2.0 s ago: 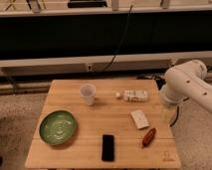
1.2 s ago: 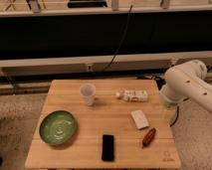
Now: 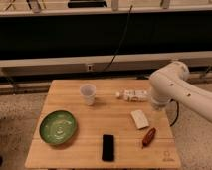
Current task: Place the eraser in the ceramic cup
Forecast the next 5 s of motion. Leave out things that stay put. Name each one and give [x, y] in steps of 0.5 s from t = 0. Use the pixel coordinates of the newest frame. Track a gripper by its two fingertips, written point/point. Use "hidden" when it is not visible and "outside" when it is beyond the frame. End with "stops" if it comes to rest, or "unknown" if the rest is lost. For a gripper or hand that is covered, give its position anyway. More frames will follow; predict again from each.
robot's right gripper: [154, 123]/[146, 100] [147, 126]/[136, 103] [140, 131]/[128, 109] [133, 135]/[117, 115] [127, 140]/[110, 122] [125, 144]/[106, 128] [125, 147]/[105, 132] [123, 149]/[103, 135] [122, 151]/[102, 137] [121, 152]/[100, 139] [120, 153]/[100, 140]

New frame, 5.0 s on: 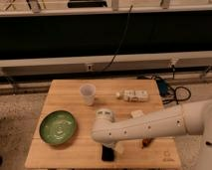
black rectangular eraser: [108, 148] [108, 148] [108, 148] [108, 148] [108, 148] [108, 148] [108, 148] [106, 146] [110, 149] [110, 146] [111, 143]
robot's right gripper: [120, 153]/[100, 140] [119, 154]/[99, 141] [119, 154]/[98, 142] [118, 155]/[98, 142] [117, 155]/[97, 143] [116, 154]/[98, 143] [115, 154]/[99, 144] [110, 151]/[102, 146] [108, 149]/[106, 148] [108, 146]/[106, 145] [108, 143]/[106, 142]

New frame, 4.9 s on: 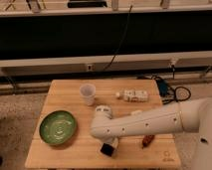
black rectangular eraser: [111, 144] [110, 141] [110, 138] [110, 134] [110, 129] [110, 122] [109, 114] [108, 107] [105, 102] [102, 98] [98, 94]
robot's right gripper: [108, 143]/[106, 142] [108, 141]/[105, 140] [107, 138]/[105, 137] [108, 134]/[105, 133] [108, 130]/[105, 128] [108, 121]/[107, 120] [107, 114]/[106, 113] [105, 106]/[104, 106] [103, 102]/[102, 102] [99, 98]/[98, 98] [97, 95]/[96, 94]

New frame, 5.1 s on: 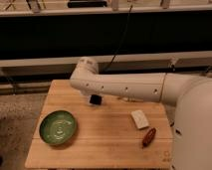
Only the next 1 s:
robot's right gripper: [96, 94]/[94, 94] [96, 94]/[91, 92] [97, 93]/[87, 91]

